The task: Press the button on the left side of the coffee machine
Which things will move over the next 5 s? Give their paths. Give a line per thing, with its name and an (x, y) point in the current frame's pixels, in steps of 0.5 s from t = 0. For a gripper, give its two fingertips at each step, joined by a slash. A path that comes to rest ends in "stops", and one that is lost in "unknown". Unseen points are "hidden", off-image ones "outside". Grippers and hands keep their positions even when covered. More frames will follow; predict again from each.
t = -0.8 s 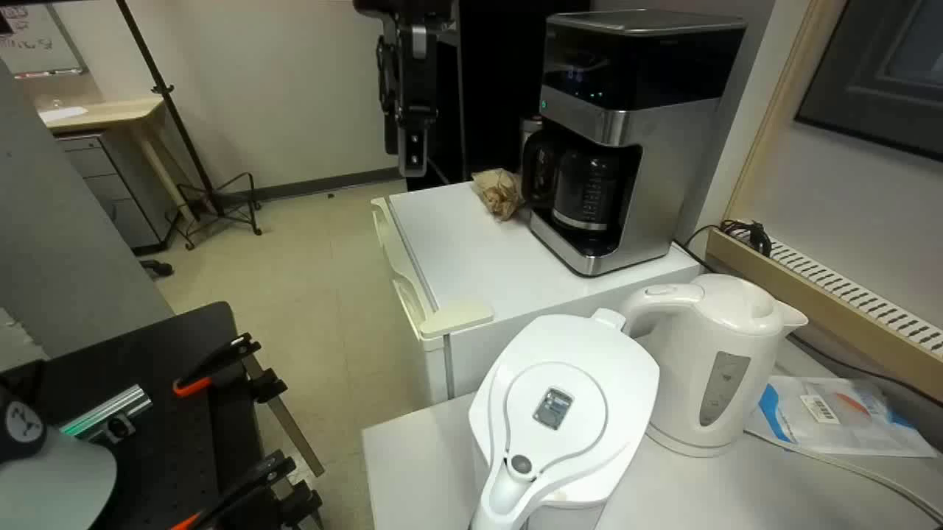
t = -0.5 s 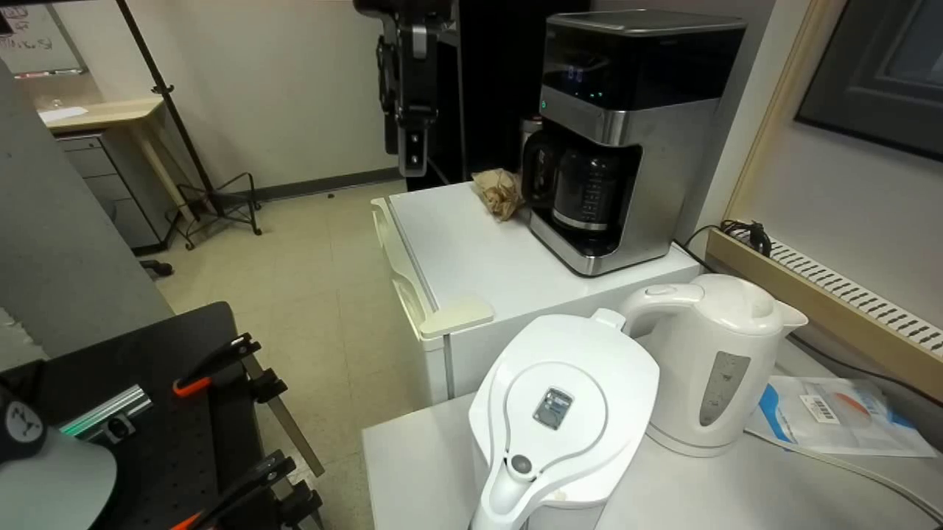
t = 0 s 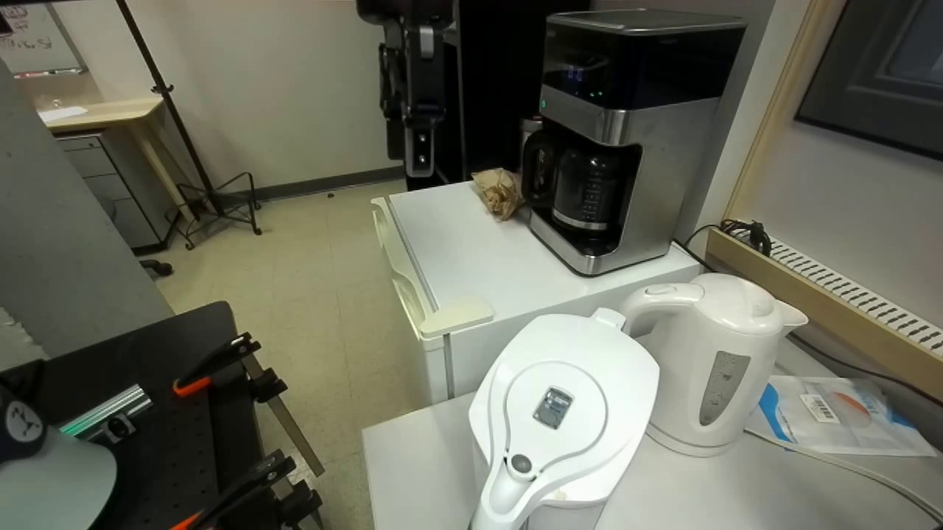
gripper: (422, 177)/(403, 163) (467, 147)/(428, 158) (499, 129)/(470, 147) (509, 118)/(509, 118) (519, 110)/(518, 111) (532, 107)/(531, 108) (540, 106)/(539, 107) (543, 109)/(543, 110) (542, 110)/(542, 111) (524, 117)/(524, 118) (499, 130)/(498, 131)

